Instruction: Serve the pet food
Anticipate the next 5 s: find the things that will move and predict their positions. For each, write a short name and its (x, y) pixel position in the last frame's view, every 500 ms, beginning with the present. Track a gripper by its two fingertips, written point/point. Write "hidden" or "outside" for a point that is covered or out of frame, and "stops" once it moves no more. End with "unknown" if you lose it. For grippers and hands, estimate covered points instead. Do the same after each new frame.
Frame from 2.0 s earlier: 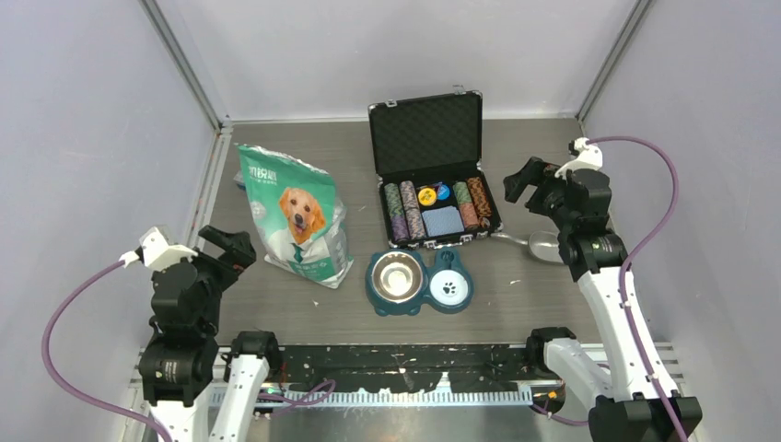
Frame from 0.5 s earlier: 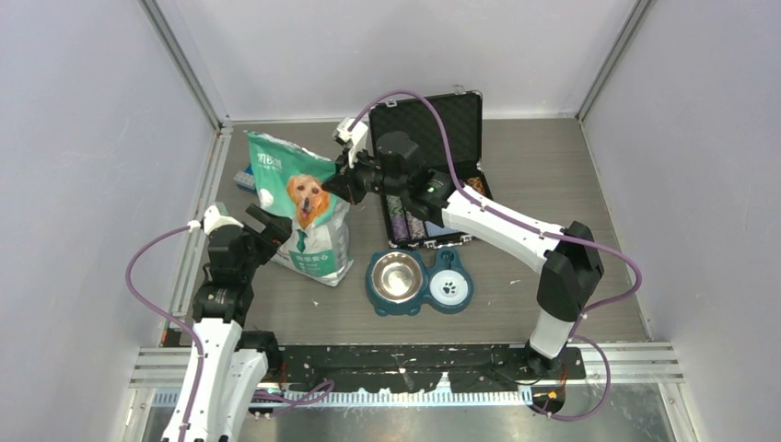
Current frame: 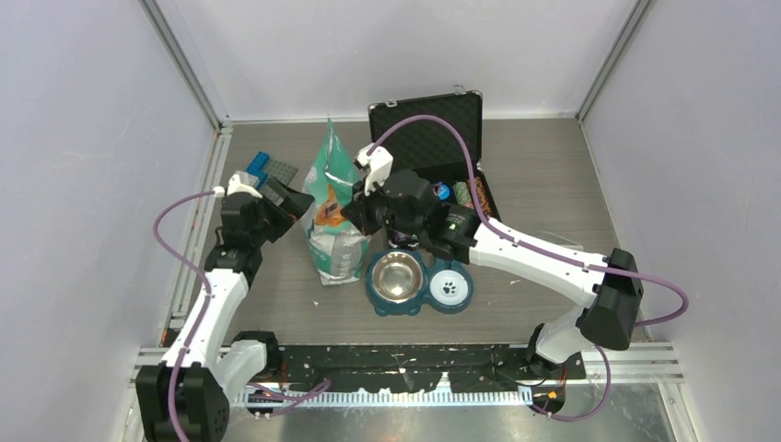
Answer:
robot's left gripper: (289, 218)/(310, 197) (277, 197)/(301, 179) (305, 191)/(330, 181) (320, 199)/(347, 197) (319, 201)/(347, 200) (319, 201)/(348, 200) (317, 201)/(347, 200) (317, 201)/(346, 200) (309, 195)/(340, 193) (299, 173)/(329, 164) (318, 179)/(337, 172)
robot's right gripper: (342, 213)/(343, 212) (336, 211)/(369, 189) (331, 128)/(371, 114) (330, 156)/(366, 141) (346, 155)/(379, 143) (352, 161)/(381, 149) (347, 172)/(368, 163) (344, 174)/(363, 167) (344, 173)/(354, 169) (342, 174)/(343, 174) (341, 174)/(341, 174)

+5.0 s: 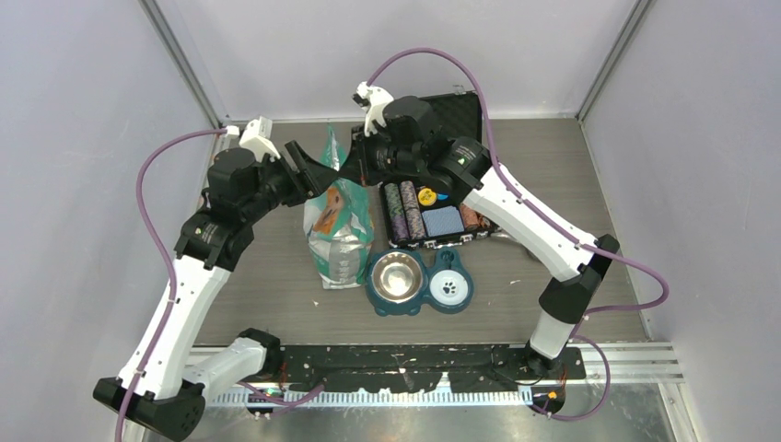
robot's left gripper: (318, 179)/(337, 172) (325, 177)/(337, 174) (340, 174)/(341, 174) (341, 176)/(342, 175) (334, 177)/(334, 177) (340, 179)/(341, 179) (333, 180)/(334, 180) (308, 186)/(326, 184) (322, 171)/(351, 166) (333, 168)/(353, 164) (328, 173)/(344, 170)
robot's right gripper: (341, 174)/(341, 174) (347, 175)/(349, 174) (347, 166)/(359, 160) (336, 168)/(351, 161) (339, 174)/(350, 170) (339, 174)/(347, 171) (340, 172)/(341, 172) (353, 159)/(354, 159) (360, 166)/(361, 166) (353, 168)/(354, 167) (353, 169)/(354, 169)

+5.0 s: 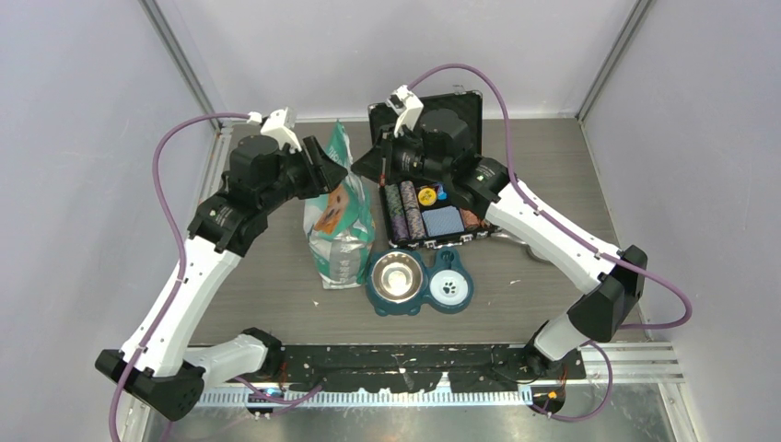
robot's left gripper: (329, 173)/(345, 170) (337, 173)/(352, 170) (350, 170)/(350, 170) (347, 172)/(348, 172) (344, 175)/(345, 175) (344, 177)/(345, 177) (343, 178)/(343, 178) (330, 180)/(331, 180) (306, 181)/(307, 180) (283, 166)/(300, 165) (305, 168)/(348, 167)
robot's right gripper: (353, 169)/(353, 168) (356, 170)/(356, 170) (360, 171)/(361, 170) (347, 174)/(356, 168) (354, 179)/(365, 173) (341, 162)/(352, 156) (332, 137)/(342, 133) (347, 176)/(357, 171) (364, 183)/(365, 183) (362, 168)/(363, 168) (355, 173)/(356, 172)

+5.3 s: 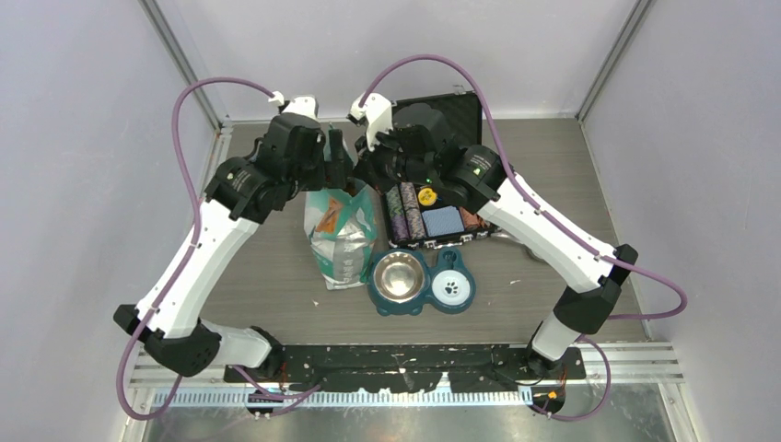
green dog food bag: (342, 211) (336, 211) (330, 210) (328, 217) (331, 228) (334, 231) (320, 223) (294, 215) (295, 215) (313, 216) (321, 216)
robot's left gripper: (301, 172)/(341, 170) (303, 172)/(304, 172) (293, 146)/(294, 147) (297, 174)/(298, 174) (314, 172)/(315, 172) (321, 174)/(322, 174) (295, 162)/(296, 163) (258, 152)/(259, 152) (297, 158)/(297, 158) (320, 160)/(321, 160) (326, 161)/(327, 162)
robot's right gripper: (355, 173)/(355, 172) (363, 171)/(364, 171) (358, 173)/(358, 173) (369, 183)/(392, 170) (350, 180)/(381, 163) (376, 187)/(407, 174) (367, 188)/(400, 171) (399, 176)/(436, 166) (384, 187)/(417, 175) (350, 190)/(384, 175) (372, 183)/(374, 182)

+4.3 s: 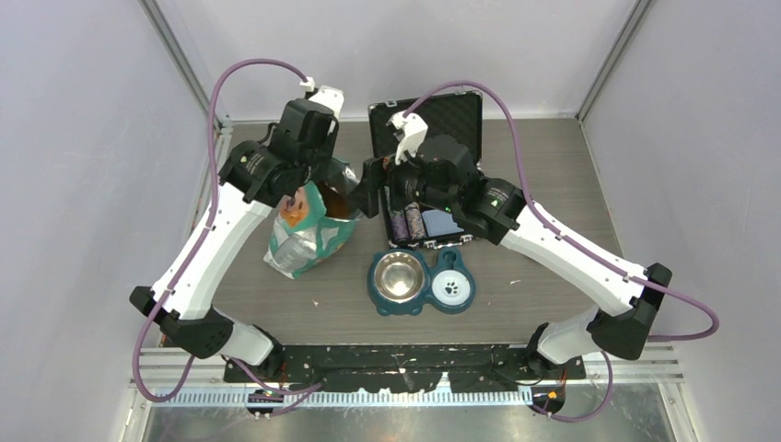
green dog food bag: (311, 216) (318, 216) (325, 215) (328, 214) (291, 209) (281, 206) stops
robot's left gripper: (318, 159)/(319, 160) (323, 161)/(324, 162) (337, 164)/(338, 165) (327, 159)/(328, 159) (243, 163)/(244, 163) (246, 165)/(252, 164) (225, 161)/(252, 153) (207, 156)/(254, 142) (263, 157)/(300, 168) (325, 164)/(352, 181) (329, 167)/(358, 185)
robot's right gripper: (351, 195)/(383, 179) (353, 193)/(382, 180) (387, 175)/(388, 175) (395, 174)/(428, 168) (411, 174)/(446, 169) (413, 174)/(448, 169) (414, 173)/(449, 168) (424, 169)/(460, 167) (541, 208)/(571, 232) (548, 256)/(569, 285) (554, 258)/(555, 259)

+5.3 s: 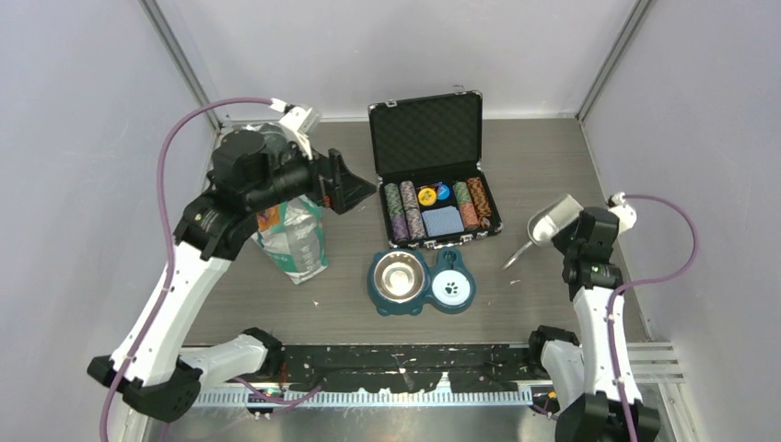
metal scoop: (549, 225) (445, 250) (422, 258) (412, 245) (392, 227) (383, 213) (379, 202) (381, 200) (384, 201) (396, 194) (405, 187)
robot's left gripper: (348, 169)/(376, 186) (385, 195)/(413, 209) (389, 230)/(401, 234) (398, 228)/(398, 228) (368, 206)/(369, 206) (360, 186)/(361, 187) (350, 182)/(351, 182) (352, 180)/(353, 181) (348, 177)/(360, 178) (242, 175)/(283, 162) (225, 180)/(264, 162)
robot's right gripper: (561, 233)/(562, 234) (430, 234)/(430, 233) (419, 237)/(419, 236) (420, 235)/(436, 207) (470, 231)/(499, 224) (442, 223)/(455, 213) (431, 214)/(436, 208) (426, 212)/(427, 210) (430, 211)/(430, 210) (436, 205)/(440, 204) (442, 203)/(447, 202)

